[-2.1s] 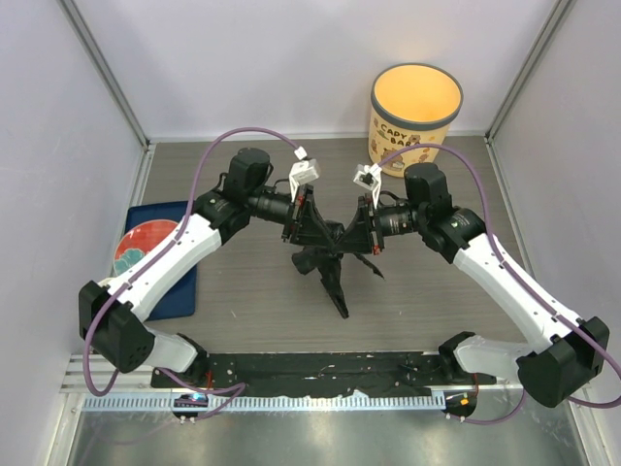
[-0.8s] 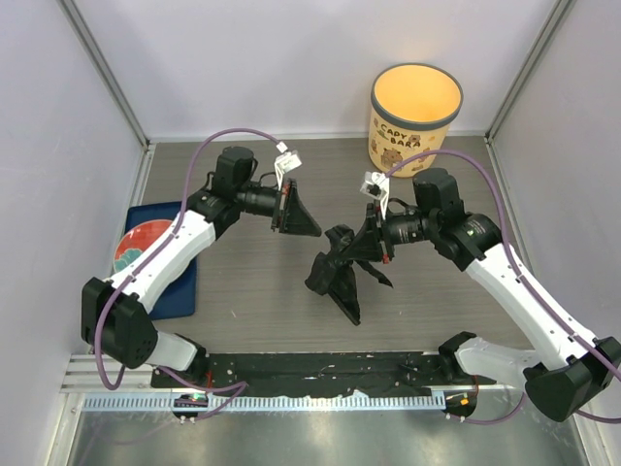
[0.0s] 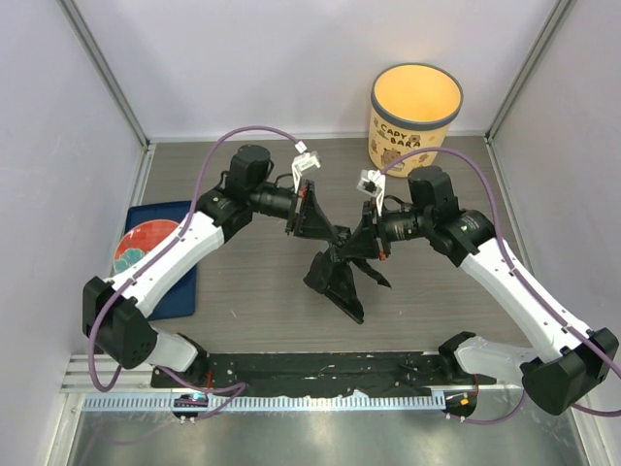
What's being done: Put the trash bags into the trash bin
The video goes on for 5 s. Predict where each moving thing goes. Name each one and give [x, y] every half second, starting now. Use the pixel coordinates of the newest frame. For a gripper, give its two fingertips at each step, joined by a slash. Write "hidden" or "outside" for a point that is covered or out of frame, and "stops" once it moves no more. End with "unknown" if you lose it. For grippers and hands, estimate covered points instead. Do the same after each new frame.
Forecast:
black trash bag: [341, 271] [343, 270] [341, 270] [342, 270] [340, 269] [340, 270] [341, 271] [347, 269] [347, 270] [346, 261] [348, 256]
robot's left gripper: [337, 236]/[337, 236] [328, 226]/[328, 235] [344, 236]/[345, 238] [341, 238]/[341, 238] [330, 237]/[330, 237] [326, 228]/[328, 238] [339, 242]/[339, 243] [322, 227]/[322, 227] [342, 235]/[344, 245] [339, 241]/[339, 241] [341, 238]/[341, 238]
robot's right gripper: [340, 253]/[340, 253] [345, 255]/[345, 254] [341, 251]/[341, 251] [342, 250]/[342, 250] [345, 251]/[345, 250] [347, 252]/[347, 252] [345, 251]/[345, 250] [353, 252]/[353, 252] [351, 250]/[351, 250] [352, 251]/[356, 242] [345, 237]/[347, 234]

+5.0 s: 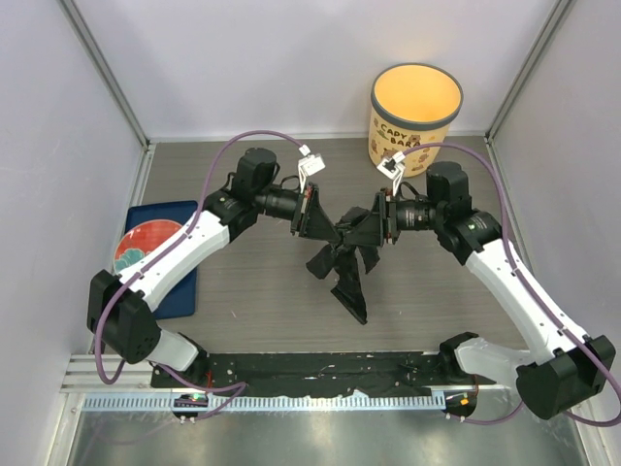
black trash bag: [347, 256] [349, 257] [340, 254] [352, 241] [367, 236] [363, 223] [356, 229] [349, 239] [343, 250] [346, 261] [345, 253]
robot's left gripper: [341, 238]/[341, 238] [338, 237]/[338, 237] [332, 236]/[332, 236] [308, 228]/[308, 228] [293, 232]/[293, 232] [307, 229]/[318, 253] [331, 200]/[347, 233] [338, 221]/[338, 222] [338, 235]/[338, 235] [343, 249]/[343, 249] [331, 208]/[331, 208]
robot's right gripper: [345, 239]/[349, 235] [352, 235]/[352, 235] [368, 241]/[368, 241] [394, 229]/[395, 228] [410, 219]/[410, 219] [390, 215]/[391, 215] [367, 225]/[368, 224] [370, 222]/[370, 222] [369, 225]/[384, 203] [351, 240]/[356, 213] [344, 234]/[344, 234]

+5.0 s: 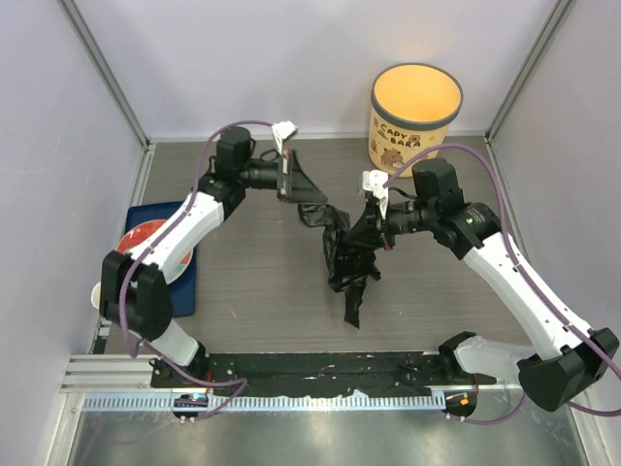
black trash bag: [344, 252] [344, 258] [344, 246] [340, 246] [329, 245] [324, 242] [325, 235] [326, 229] [326, 227] [324, 225] [320, 218]
robot's left gripper: [325, 198]/[326, 197] [267, 206]/[274, 198] [300, 227]/[315, 238] [325, 222]/[332, 227] [311, 226]/[311, 226] [287, 229]/[287, 229] [278, 233]/[278, 233] [286, 225]/[286, 225] [289, 221]/[289, 221] [289, 220]/[289, 220] [258, 218]/[267, 203]
robot's right gripper: [345, 238]/[345, 238] [347, 239]/[347, 238] [344, 225]/[344, 225] [341, 223]/[341, 223] [350, 221]/[350, 221] [371, 220]/[371, 220] [376, 208]/[377, 208] [364, 206]/[380, 210] [364, 242]/[380, 254] [339, 234]/[349, 242] [339, 229]/[339, 229]

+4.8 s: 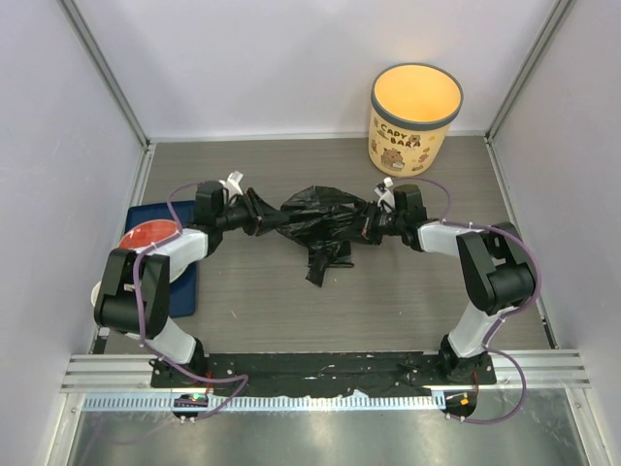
black trash bag: [323, 223] [317, 217] [313, 224] [310, 223] [303, 224] [301, 227] [293, 234] [288, 240] [292, 245] [299, 238] [304, 238]
robot's left gripper: [282, 221]/[286, 215] [273, 236]/[285, 226] [299, 244]/[310, 233] [292, 239]/[292, 239] [291, 238]/[291, 238] [293, 239]/[293, 239] [281, 249]/[281, 249] [279, 252]/[279, 252] [279, 265]/[279, 265] [273, 268]/[273, 268] [267, 269]/[267, 269]
robot's right gripper: [340, 237]/[340, 237] [334, 230]/[334, 230] [329, 236]/[330, 236] [339, 239]/[339, 239] [336, 243]/[346, 251] [335, 221]/[344, 229] [346, 223]/[346, 223] [325, 234]/[335, 241] [317, 217]/[323, 229] [343, 207]/[343, 207] [362, 197]/[363, 197]

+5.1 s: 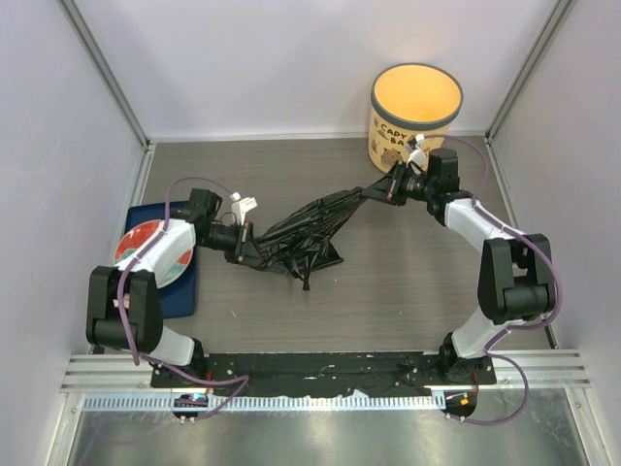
black trash bag: [305, 238] [314, 225] [317, 223] [320, 221] [321, 221] [326, 224] [330, 231] [330, 233] [321, 173] [311, 104] [302, 78]
robot's left gripper: [267, 266]/[267, 266] [285, 265]/[286, 265] [292, 266]/[292, 266] [303, 252]/[303, 252] [306, 251]/[306, 250] [258, 228]/[278, 234] [308, 192]/[325, 210] [324, 220]/[325, 221] [288, 155]/[288, 155] [291, 210]/[291, 210] [248, 55]/[248, 55]
robot's right gripper: [364, 193]/[365, 193] [346, 180]/[360, 187] [367, 250]/[382, 265] [334, 252]/[347, 264] [331, 249]/[331, 250] [368, 243]/[368, 243] [380, 256]/[380, 256] [385, 247]/[385, 247] [381, 163]/[381, 163] [364, 199]/[364, 199] [384, 56]/[384, 56]

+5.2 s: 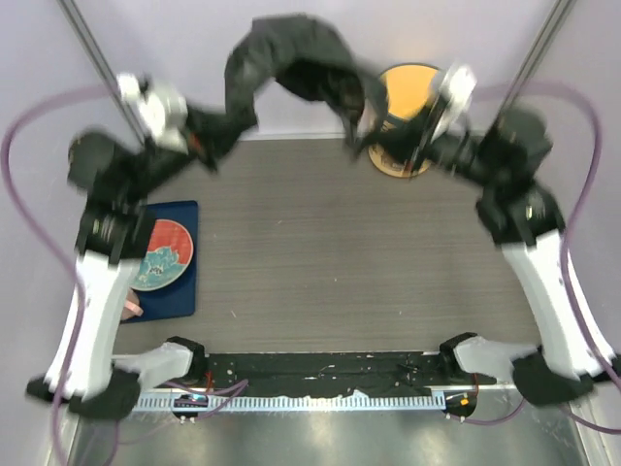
black trash bag: [299, 70] [297, 213] [307, 152] [286, 100] [283, 202] [328, 202] [359, 240] [361, 244] [361, 245] [361, 247] [360, 255]
robot's left gripper: [259, 114]/[259, 114] [283, 187]/[283, 187] [287, 222]/[287, 222] [201, 37]/[201, 37] [275, 207]/[275, 207] [373, 196]/[373, 214] [269, 189]/[286, 207] [264, 227]/[268, 234] [244, 254]/[245, 256] [249, 202]/[262, 219] [286, 202]/[304, 210]
robot's right gripper: [364, 131]/[364, 131] [340, 201]/[340, 201] [336, 226]/[336, 225] [364, 48]/[364, 48] [337, 214]/[337, 213] [443, 183]/[443, 183] [462, 275]/[483, 265] [433, 237]/[455, 219] [328, 222]/[343, 206] [331, 231]/[331, 231] [330, 241]/[330, 240]

